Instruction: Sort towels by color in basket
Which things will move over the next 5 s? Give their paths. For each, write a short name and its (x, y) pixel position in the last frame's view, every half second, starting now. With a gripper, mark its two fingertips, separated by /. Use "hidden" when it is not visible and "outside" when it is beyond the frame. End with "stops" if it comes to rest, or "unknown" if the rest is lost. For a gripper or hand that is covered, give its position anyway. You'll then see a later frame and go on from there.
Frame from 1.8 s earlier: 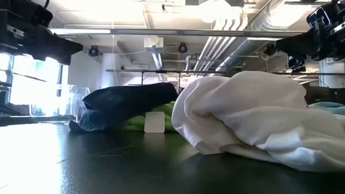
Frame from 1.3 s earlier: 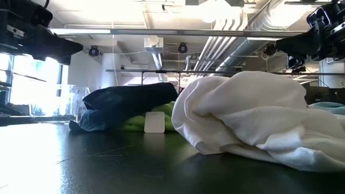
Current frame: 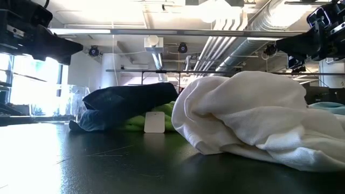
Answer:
dark blue towel: (121, 106) (121, 106) (121, 106) (121, 106) (121, 106) (121, 106) (122, 107) (121, 106) (121, 89) (118, 55) (66, 46)
left gripper: (83, 47)/(81, 48) (83, 32)/(81, 34) (85, 19)/(82, 21) (104, 21)/(102, 22) (129, 28)/(126, 29) (127, 41)/(130, 41) (111, 83)/(123, 80) (109, 114)/(118, 108) (112, 78)/(116, 76) (118, 17)/(121, 17) outside

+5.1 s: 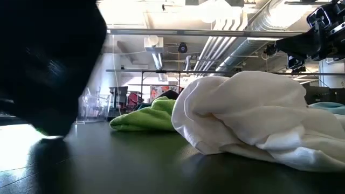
dark blue towel: (43, 54) (98, 60) (109, 26) (87, 30) (81, 54) (76, 74) (74, 86) (73, 99) (72, 102) stops
left gripper: outside outside outside outside (79, 32)/(82, 32) (75, 39)/(77, 39) (79, 58)/(82, 58) (81, 80)/(80, 80) (84, 78)/(80, 76) (89, 93)/(85, 91) (91, 100)/(88, 99)

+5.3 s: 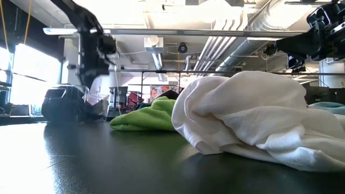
dark blue towel: (72, 105) (72, 105) (74, 106) (75, 106) (74, 107) (78, 107) (80, 108) (81, 108) stops
clear plastic bin: (69, 104) (69, 104) (71, 104) (71, 104) (71, 104) (75, 104) (78, 104) (79, 104) stops
left gripper: (89, 91)/(86, 90) (80, 92)/(78, 91) (78, 110)/(76, 109) (79, 111)/(77, 110) (79, 107)/(77, 106) (82, 109)/(80, 107) (84, 92)/(82, 91) (86, 98)/(83, 97) (87, 105)/(85, 104) (88, 112)/(86, 110) (93, 97)/(91, 96)

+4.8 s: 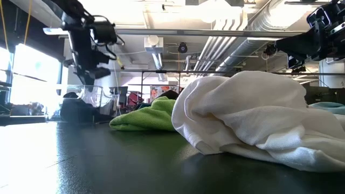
lime green towel: (152, 116) (152, 116) (152, 116) (152, 116) (152, 116) (151, 117) (151, 117) (150, 113) (146, 86) (143, 57) (158, 53)
left gripper: (91, 92)/(89, 91) (96, 103)/(94, 102) (98, 74)/(96, 73) (109, 52)/(107, 52) (120, 40)/(118, 41) (132, 70)/(130, 69) (143, 100)/(143, 97) (151, 114)/(152, 111) (143, 71)/(144, 70) (137, 39)/(137, 38) (135, 35)/(136, 33)
right gripper: (274, 44)/(276, 46) (274, 44)/(276, 46) (274, 44)/(276, 46) (274, 44)/(276, 46) (274, 41)/(276, 43) (275, 26)/(277, 28) (275, 12)/(277, 13) (263, 0)/(266, 1) (202, 7)/(206, 8) (150, 38)/(153, 43) (133, 55)/(136, 54)

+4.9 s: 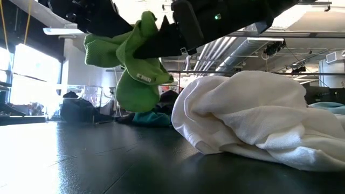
lime green towel: (133, 62) (261, 18) hidden hidden hidden hidden hidden hidden hidden hidden hidden
left gripper: (136, 33)/(137, 32) (131, 41)/(133, 35) (128, 47)/(130, 40) (129, 46)/(131, 40) stops

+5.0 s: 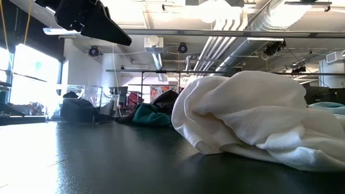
left gripper: (129, 45)/(132, 40) (129, 47)/(130, 42) (128, 49)/(129, 44) (127, 51)/(129, 46) (126, 53)/(128, 48) (126, 54)/(128, 50) (126, 54)/(128, 50) (127, 52)/(129, 48) (132, 50)/(133, 46) (137, 48)/(139, 44) (137, 48)/(139, 44)
right gripper: outside outside outside outside outside outside outside outside outside (258, 65)/(253, 63) (201, 77)/(198, 74)

